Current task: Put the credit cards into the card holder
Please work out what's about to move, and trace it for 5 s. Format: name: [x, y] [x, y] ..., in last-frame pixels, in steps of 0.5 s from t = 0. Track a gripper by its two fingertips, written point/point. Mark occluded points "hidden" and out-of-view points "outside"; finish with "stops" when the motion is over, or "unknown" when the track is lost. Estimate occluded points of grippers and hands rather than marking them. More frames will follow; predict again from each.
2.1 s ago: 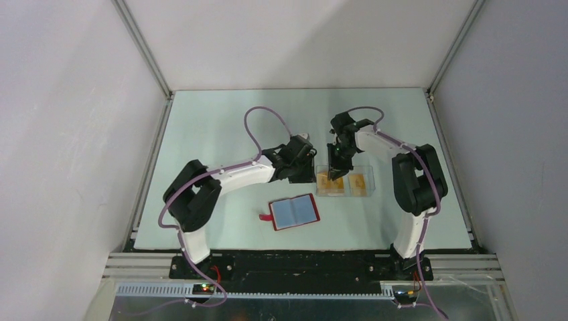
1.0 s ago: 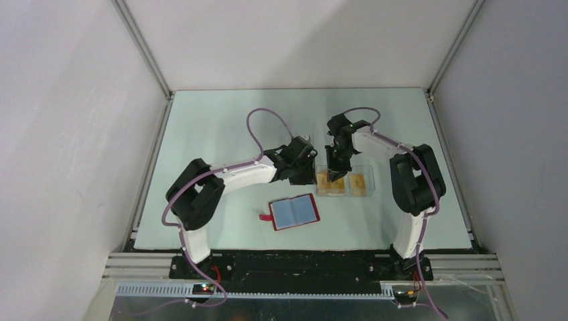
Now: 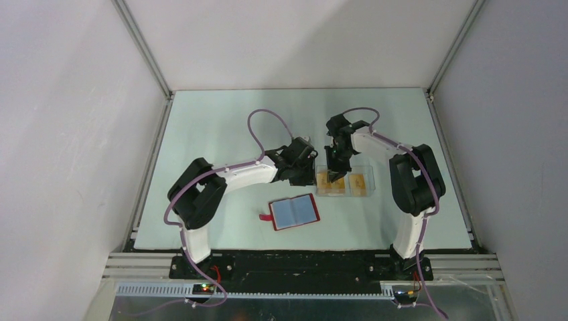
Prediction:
robot's left gripper: [306, 183]/[315, 183] [306, 183]/[315, 183] [306, 184]/[315, 184] [305, 184]/[315, 184] [300, 178]/[309, 177] [300, 179]/[310, 178] [303, 181]/[312, 180] [305, 173]/[315, 173] [321, 164]/[329, 165] [330, 177]/[336, 178] [331, 180]/[335, 180]
robot's right gripper: [328, 181]/[331, 181] [325, 182]/[327, 182] [323, 181]/[325, 182] [321, 181]/[323, 182] [314, 178]/[316, 178] [329, 179]/[336, 180] [336, 181]/[346, 183] [338, 183]/[343, 184] [341, 183]/[342, 183] [347, 184]/[347, 184] [345, 181]/[351, 183]

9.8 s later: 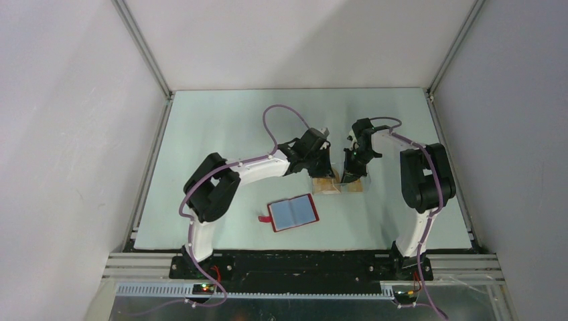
robot's right gripper: [342, 185]/[342, 185] [342, 185]/[342, 185] [341, 185]/[341, 185] [341, 185]/[341, 185] [341, 185]/[341, 185] [342, 184]/[342, 184] [341, 169]/[351, 174] [342, 167]/[356, 176] [344, 169]/[357, 177] [346, 171]/[355, 176] [342, 172]/[353, 178]

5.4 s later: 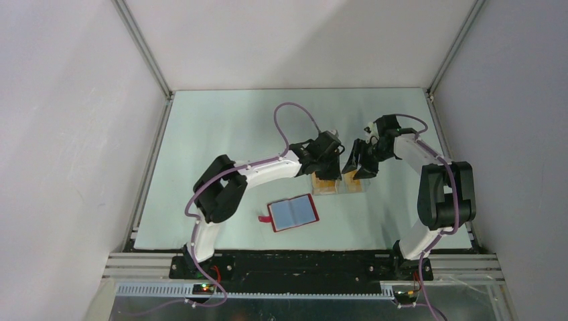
robot's left gripper: [336, 179]/[341, 178] [337, 178]/[341, 178] [336, 179]/[339, 179] [336, 179]/[336, 179] [337, 179]/[337, 179] [326, 179]/[332, 179] [312, 170]/[320, 169] [296, 172]/[304, 171] [296, 173]/[305, 171] [297, 173]/[305, 172] [287, 179]/[294, 176]
robot's right gripper: [343, 172]/[353, 178] [342, 174]/[351, 179] [340, 180]/[345, 182] [343, 177]/[348, 179] [341, 176]/[347, 179] [341, 174]/[350, 179] [331, 175]/[341, 179] [317, 175]/[324, 178] [320, 181]/[320, 181] [327, 172]/[327, 172] [328, 168]/[328, 168]

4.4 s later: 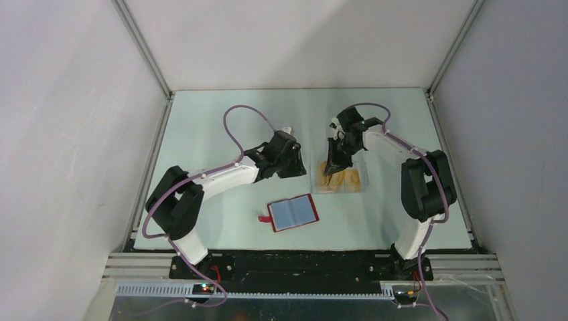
orange credit card: [324, 174] [315, 178] [307, 183] [315, 176] [324, 167] [322, 168] [322, 176] stops
robot's left gripper: [297, 173]/[305, 172] [291, 178]/[298, 176] [270, 197]/[277, 194] [279, 186]/[286, 184] [291, 179]/[299, 177] [292, 182]/[300, 179] [293, 181]/[301, 179] [297, 180]/[304, 177] [308, 176]/[312, 175] stops
robot's right gripper: [326, 174]/[326, 174] [329, 169]/[329, 169] [310, 184]/[310, 184] [329, 171]/[329, 171] [325, 168]/[325, 168] [312, 167]/[328, 165] [319, 161]/[338, 161] [314, 165]/[328, 166] [318, 175]/[329, 176] [319, 177]/[324, 177] [314, 170]/[317, 171]

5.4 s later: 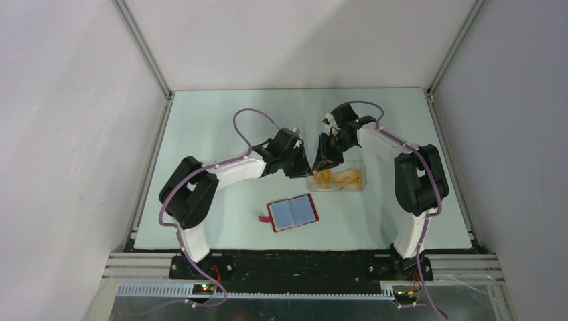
robot's right gripper: [313, 169]/[317, 170] [325, 170]/[329, 171] [327, 173]/[330, 174] [327, 175]/[330, 176] stops

